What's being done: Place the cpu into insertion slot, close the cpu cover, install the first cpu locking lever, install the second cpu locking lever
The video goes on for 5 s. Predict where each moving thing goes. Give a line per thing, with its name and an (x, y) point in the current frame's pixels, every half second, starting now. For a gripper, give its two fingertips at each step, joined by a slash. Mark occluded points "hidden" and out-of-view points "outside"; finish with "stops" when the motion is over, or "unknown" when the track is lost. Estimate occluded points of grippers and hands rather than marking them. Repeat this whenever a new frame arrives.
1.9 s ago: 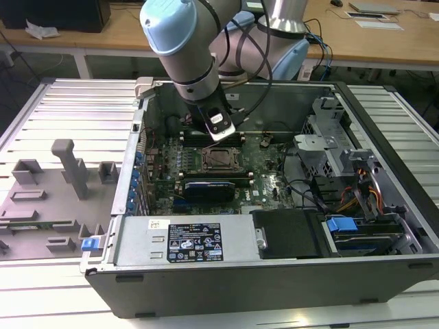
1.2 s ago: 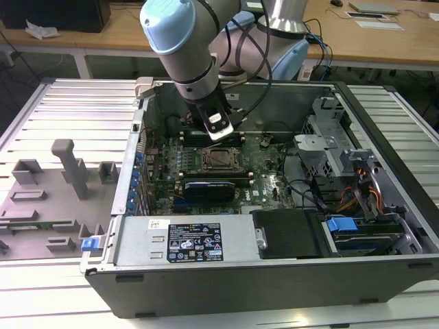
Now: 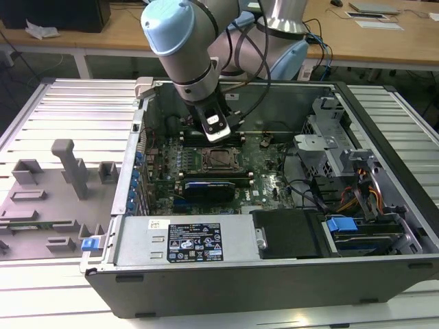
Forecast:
gripper: (225, 142)/(225, 142) (225, 145)/(225, 145) (226, 146)/(225, 146) (226, 146)/(226, 146) (226, 145)/(226, 145) (226, 142)/(226, 142) (225, 143)/(225, 143) (224, 146)/(223, 146) (223, 147)/(223, 147) (218, 148)/(217, 148) (217, 150)/(217, 150)

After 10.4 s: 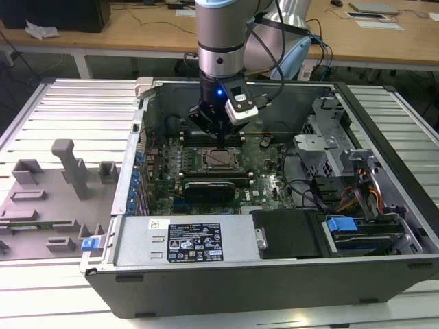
gripper: (221, 146)/(221, 146) (221, 146)/(221, 146) (221, 148)/(221, 148) (221, 152)/(220, 152) (221, 152)/(221, 152) (221, 150)/(221, 150) (222, 155)/(221, 155) (222, 159)/(222, 159) (218, 159)/(218, 159) (214, 161)/(213, 161) (213, 162)/(213, 162)

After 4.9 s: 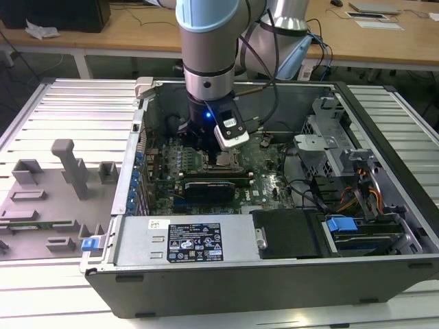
gripper: (213, 162)/(213, 162) (211, 164)/(211, 164) (208, 164)/(208, 164) (207, 165)/(207, 165) (207, 165)/(207, 165) (206, 166)/(206, 166) (205, 168)/(205, 168) (203, 170)/(203, 170) stops

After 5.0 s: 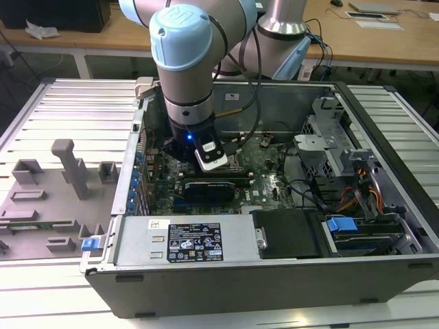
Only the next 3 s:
gripper: (200, 171)/(200, 171) (200, 170)/(200, 170) (200, 167)/(200, 167) (202, 162)/(201, 162) (213, 163)/(213, 163) (223, 163)/(223, 163) (225, 157)/(225, 157)

